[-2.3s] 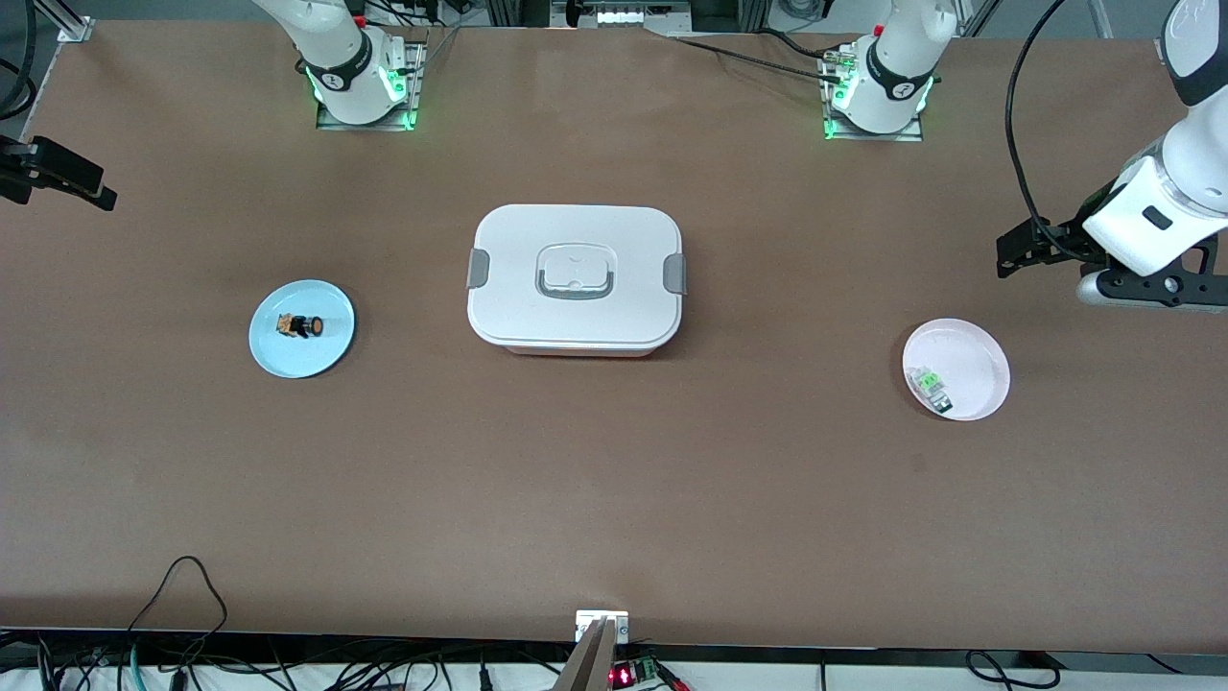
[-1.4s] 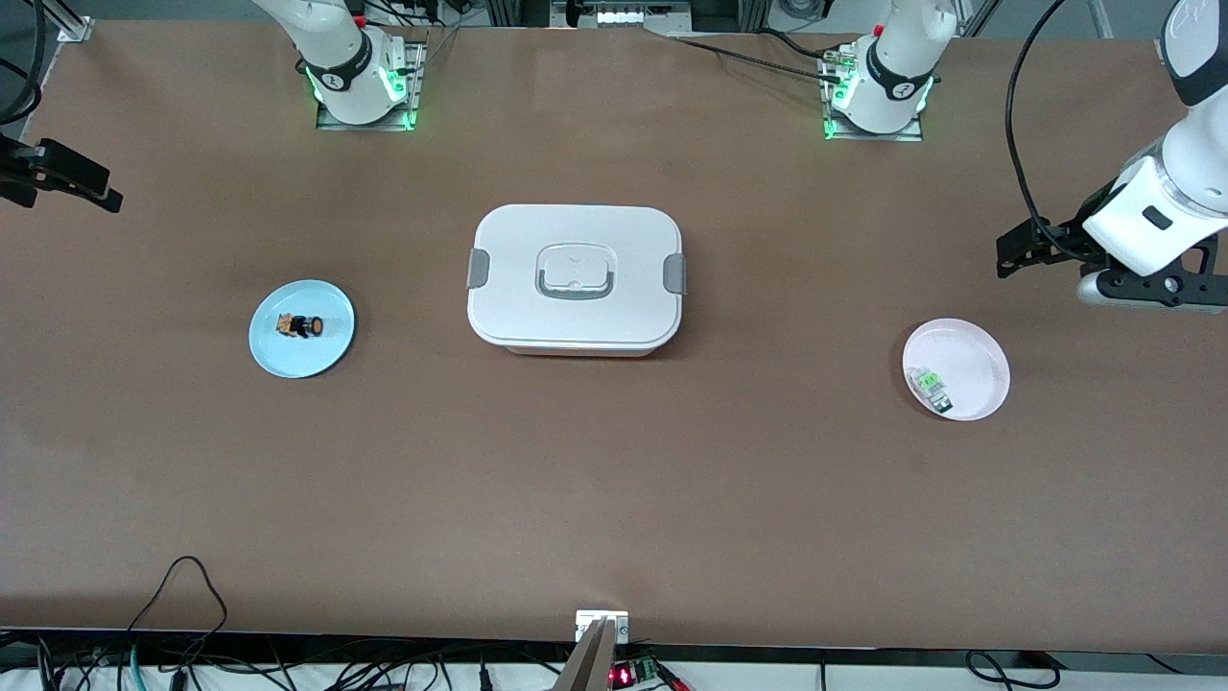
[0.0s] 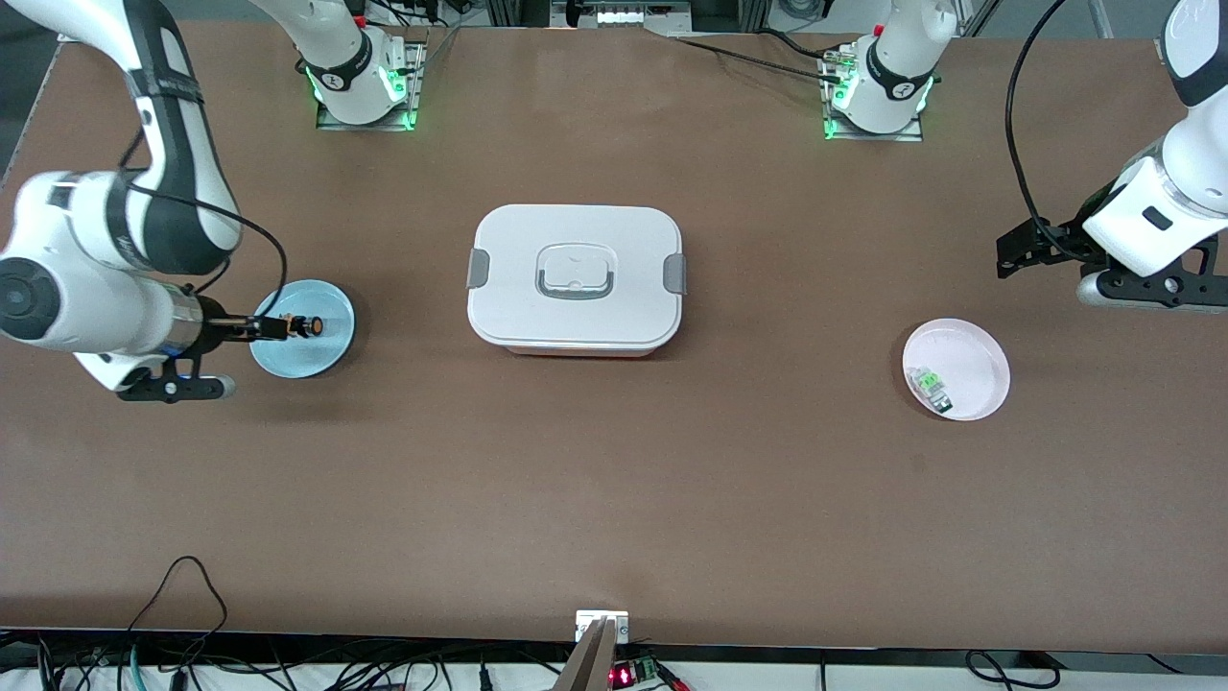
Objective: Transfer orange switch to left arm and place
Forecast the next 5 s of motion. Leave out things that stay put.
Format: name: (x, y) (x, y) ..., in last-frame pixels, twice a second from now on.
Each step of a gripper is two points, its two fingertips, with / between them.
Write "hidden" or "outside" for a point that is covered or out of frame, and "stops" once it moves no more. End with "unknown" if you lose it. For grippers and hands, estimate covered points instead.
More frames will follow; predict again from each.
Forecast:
orange and black switch: (299, 326) (299, 326) (299, 326) (299, 326) (299, 326) (299, 326) (299, 326) (299, 326) (299, 326) (297, 325) (275, 323)
robot's right gripper: (221, 335)/(280, 335) (256, 327)/(307, 324) (254, 325)/(303, 321) (262, 325)/(311, 323) (264, 326)/(313, 323) (271, 327)/(318, 324) (273, 327)/(319, 324) (276, 327)/(321, 324) (282, 328)/(318, 324) (291, 330)/(328, 324) (254, 324)/(296, 314)

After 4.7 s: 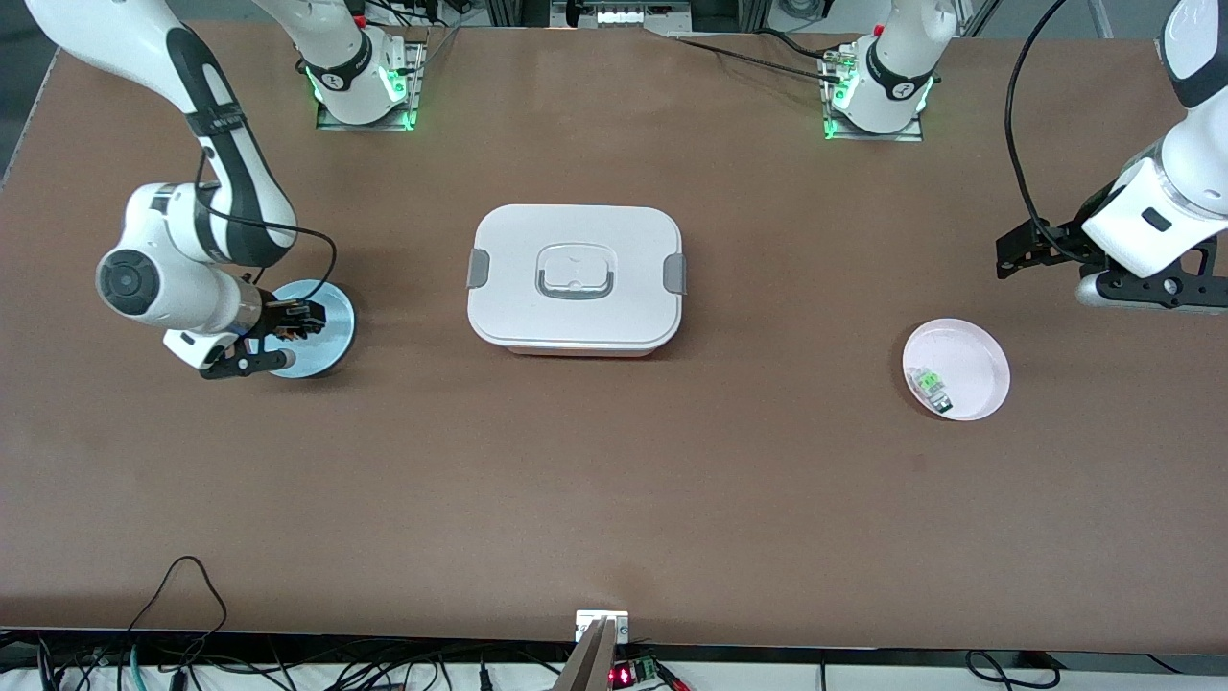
orange and black switch: (295, 324) (265, 323) (250, 325) (304, 331) (365, 324) (421, 311) (512, 298) (588, 293) (649, 293) (675, 289) (674, 294)
robot's left gripper: (1001, 272)/(1077, 277) (1001, 272)/(1077, 277) (1001, 272)/(1077, 277) (1001, 272)/(1077, 277) (1000, 272)/(1077, 277) (991, 267)/(1066, 274) (934, 229)/(997, 241) (852, 162)/(890, 189) (744, 211)/(763, 245) (701, 246)/(718, 287) (722, 286)/(724, 319)
robot's right gripper: (280, 329)/(318, 323) (247, 327)/(290, 311) (235, 346)/(278, 311) (297, 355)/(329, 309) (370, 352)/(387, 298) (429, 340)/(436, 283) (522, 314)/(520, 258) (599, 321)/(599, 266) (665, 324)/(669, 269) (683, 321)/(689, 267) (680, 326)/(687, 271)

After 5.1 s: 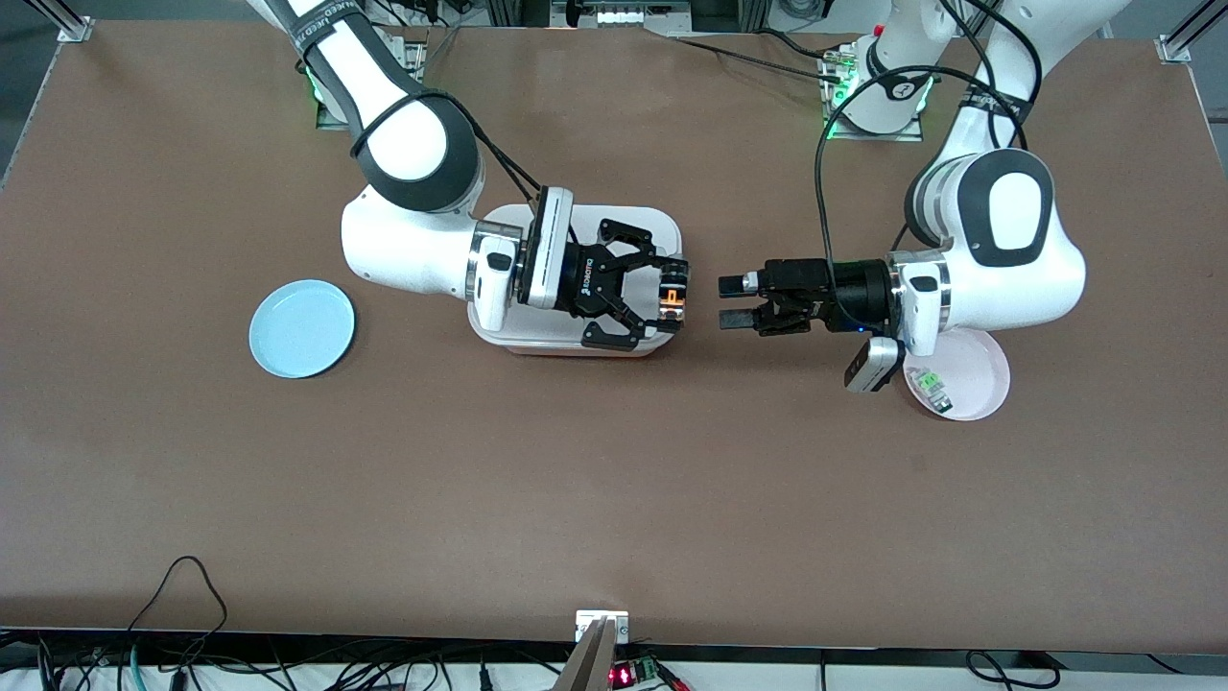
orange and black switch: (673, 296) (673, 296) (671, 296) (670, 298) (671, 298) (682, 297) (732, 286) (799, 292) (890, 315) hidden hidden
robot's left gripper: (719, 289)/(719, 319) (691, 296)/(694, 321) (671, 294)/(674, 313) (668, 299)/(670, 311) (669, 300)/(671, 312) (675, 301)/(678, 314) (733, 274)/(740, 292) (794, 280)/(805, 299) (874, 304)/(884, 326) (972, 338)/(980, 361) (977, 365)/(981, 387)
robot's right gripper: (680, 326)/(687, 271) (680, 326)/(687, 271) (679, 327)/(686, 272) (678, 330)/(684, 275) (672, 336)/(681, 264) (664, 341)/(675, 267) (612, 353)/(621, 278) (529, 370)/(540, 300) (449, 373)/(479, 316) (387, 355)/(438, 323) (322, 304)/(382, 300)

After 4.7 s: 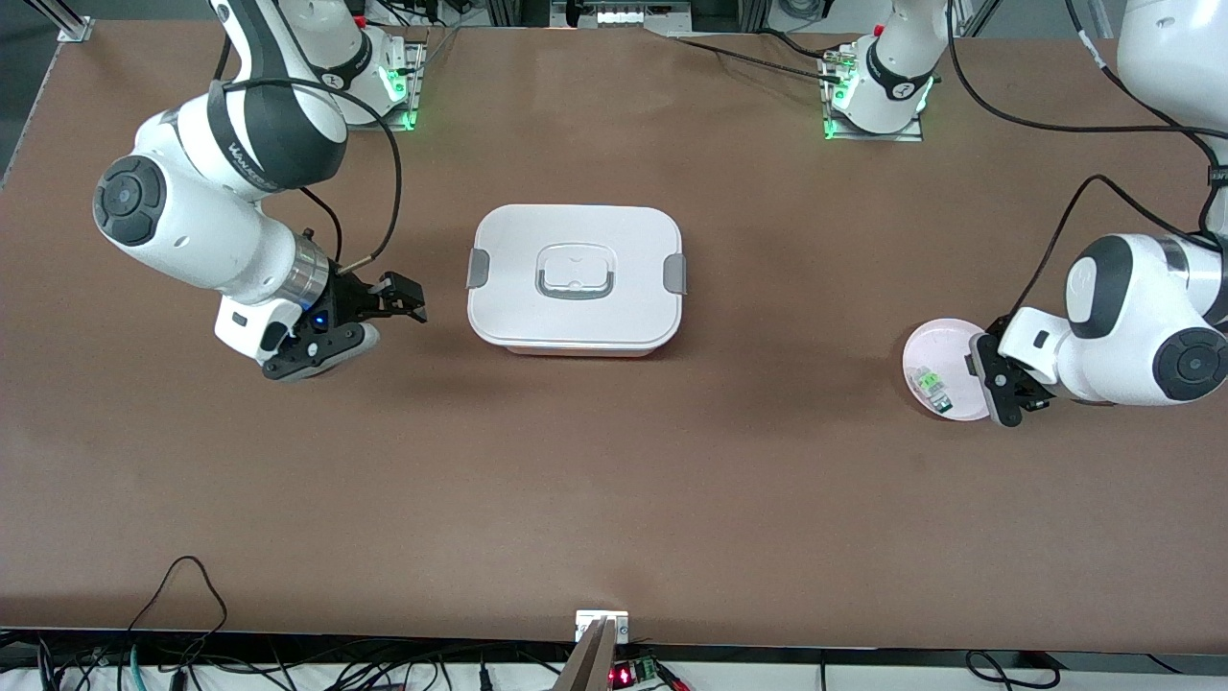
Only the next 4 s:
robot's left gripper: (981, 350)/(988, 373) (970, 366)/(974, 388) (970, 367)/(974, 388) (969, 359)/(973, 392) (995, 351)/(1001, 405) (1001, 328)/(1015, 388) (974, 255)/(1024, 307) (988, 264)/(1066, 287) (983, 261)/(1055, 267)
robot's right gripper: (364, 341)/(420, 318) (289, 289)/(354, 288) (164, 276)/(239, 285) (53, 276)/(134, 283) (58, 233)/(137, 239) (61, 209)/(136, 216) (61, 209)/(137, 214) (64, 198)/(141, 203) (62, 196)/(139, 201)

